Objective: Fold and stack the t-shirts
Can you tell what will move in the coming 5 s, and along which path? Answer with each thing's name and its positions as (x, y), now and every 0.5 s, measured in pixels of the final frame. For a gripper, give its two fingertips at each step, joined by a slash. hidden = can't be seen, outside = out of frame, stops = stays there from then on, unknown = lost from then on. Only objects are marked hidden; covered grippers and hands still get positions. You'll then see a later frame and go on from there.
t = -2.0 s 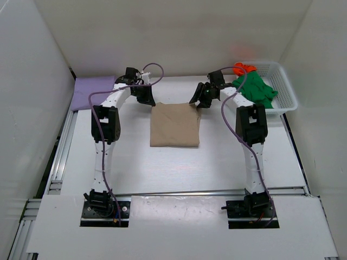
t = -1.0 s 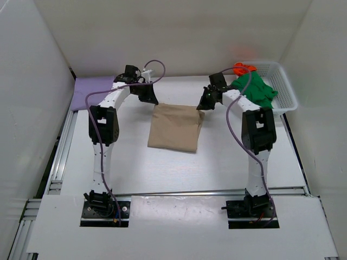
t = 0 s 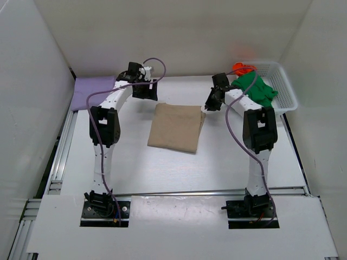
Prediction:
folded tan t-shirt: (176, 128) (176, 128) (167, 121) (158, 114) (148, 106) (134, 93) (119, 90) (110, 89) (105, 89) (101, 89) (98, 89)
robot's left gripper: (144, 98)/(157, 99) (146, 115)/(159, 116) (160, 124)/(167, 124) (162, 126)/(162, 126) (133, 102)/(134, 103) (118, 81)/(119, 81) (102, 81)/(103, 80) (90, 82)/(91, 82) (89, 81)/(90, 80) (86, 77)/(87, 77) (66, 90)/(77, 87)
robot's right gripper: (205, 108)/(207, 109) (198, 118)/(198, 118) (198, 120)/(198, 120) (199, 119)/(199, 119) (214, 110)/(214, 110) (216, 118)/(216, 118) (217, 118)/(217, 118) (216, 118)/(216, 118) (215, 115)/(215, 115) (214, 116)/(214, 116) (214, 114)/(214, 114)

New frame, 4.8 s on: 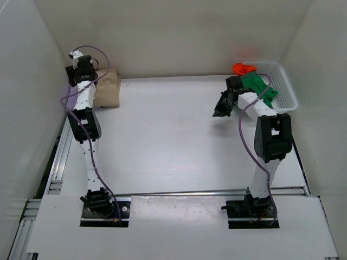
green t-shirt: (251, 90) (250, 91) (249, 91) (248, 91) (259, 77) (244, 75) (188, 102) (160, 132) (144, 149) (151, 143) (173, 142)
robot's left gripper: (68, 82)/(79, 78) (67, 90)/(80, 85) (87, 73)/(105, 70) (106, 100)/(125, 101) (89, 105)/(110, 105) (91, 125)/(112, 125) (92, 131)/(112, 131) (105, 149)/(124, 152) (97, 166)/(115, 170) (108, 171)/(108, 172) (95, 125)/(96, 125)
robot's right gripper: (214, 115)/(214, 115) (215, 101)/(219, 103) (255, 70)/(264, 80) (251, 85)/(251, 85) (271, 59)/(271, 59) (266, 18)/(266, 18) (182, 70)/(188, 73) (185, 134)/(197, 136) (161, 150)/(173, 147) (169, 145)/(169, 145) (204, 95)/(204, 95)

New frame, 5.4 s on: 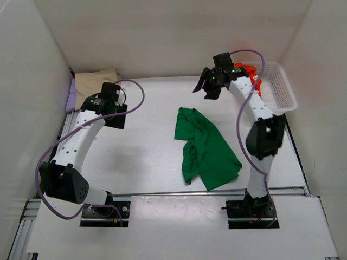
green t-shirt: (207, 149) (207, 149) (205, 148) (192, 135) (182, 108) (167, 134) (160, 147) (159, 149) (163, 163) (165, 171) (165, 171)
robot's left gripper: (104, 124)/(120, 127) (162, 156)/(173, 170) (182, 169)/(188, 178) (170, 150)/(171, 151) (104, 78)/(106, 78) (101, 118)/(102, 118) (104, 165)/(105, 165) (99, 167)/(100, 167) (100, 156)/(101, 156) (107, 155)/(108, 155) (107, 156)/(108, 156)
robot's right gripper: (193, 91)/(204, 97) (210, 144)/(223, 150) (219, 168)/(231, 177) (226, 171)/(226, 171) (252, 105)/(252, 105) (234, 155)/(237, 163) (211, 126)/(223, 134) (178, 138)/(190, 137) (199, 178)/(214, 176) (156, 111)/(171, 112) (155, 142)/(163, 140)

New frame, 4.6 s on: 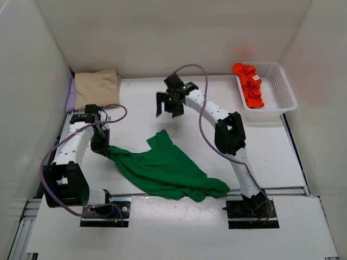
green t-shirt: (165, 171) (165, 171) (162, 126) (159, 91) (156, 126) (156, 128) (159, 116) (170, 78) (173, 118) (173, 131) (173, 131)
robot's left gripper: (107, 155)/(108, 155) (107, 156)/(108, 156) (93, 97)/(94, 96) (106, 107)/(107, 108) (109, 166)/(110, 166) (101, 169)/(102, 169) (102, 134)/(103, 134) (108, 61)/(109, 60) (105, 148)/(117, 152) (96, 161)/(109, 160) (99, 168)/(115, 165)
robot's right gripper: (156, 116)/(171, 116) (156, 143)/(161, 141) (182, 81)/(182, 81) (204, 103)/(208, 105) (216, 149)/(226, 156) (199, 157)/(205, 159) (209, 125)/(209, 125) (238, 57)/(238, 57) (218, 150)/(218, 150) (219, 158)/(219, 158) (222, 162)/(222, 162)

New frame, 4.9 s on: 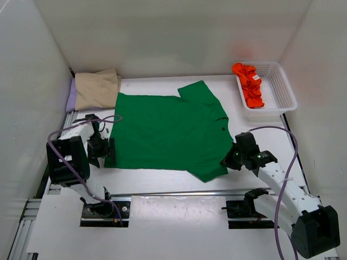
green t-shirt: (173, 131) (173, 130) (173, 130) (173, 123) (173, 121) (176, 120) stops
robot's left gripper: (99, 167)/(115, 164) (108, 166)/(109, 166) (104, 161)/(105, 161) (106, 135)/(108, 135) (108, 133)/(109, 133) (105, 130)/(114, 129) (117, 130)/(128, 133) (116, 126)/(127, 130) (122, 128)/(133, 133) (121, 123)/(131, 127) (112, 115)/(124, 118)
robot's right gripper: (221, 162)/(221, 162) (225, 162)/(225, 162) (231, 157)/(231, 157) (225, 131)/(225, 131) (223, 121)/(223, 121) (225, 118)/(225, 118) (219, 115)/(230, 121) (223, 138)/(236, 143) (224, 146)/(233, 150) (227, 147)/(227, 147) (227, 147)/(227, 147)

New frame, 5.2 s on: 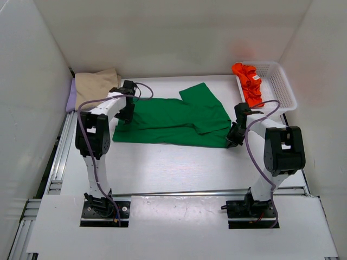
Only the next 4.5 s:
green t-shirt: (176, 119) (176, 119) (177, 119) (176, 139) (176, 144) (176, 144) (176, 144) (176, 144) (176, 145) (178, 146)
robot's left gripper: (109, 120)/(123, 124) (106, 139)/(120, 138) (119, 140)/(120, 140) (102, 167)/(113, 166) (104, 149)/(118, 152) (110, 156)/(120, 159) (108, 150)/(118, 154) (97, 141)/(108, 142) (104, 177)/(120, 174) (113, 174)/(114, 174)
robot's right gripper: (227, 146)/(228, 147) (224, 144)/(233, 150) (230, 146)/(230, 146) (234, 169)/(234, 169) (234, 173)/(234, 173) (234, 173)/(234, 173) (234, 173)/(234, 173) stops

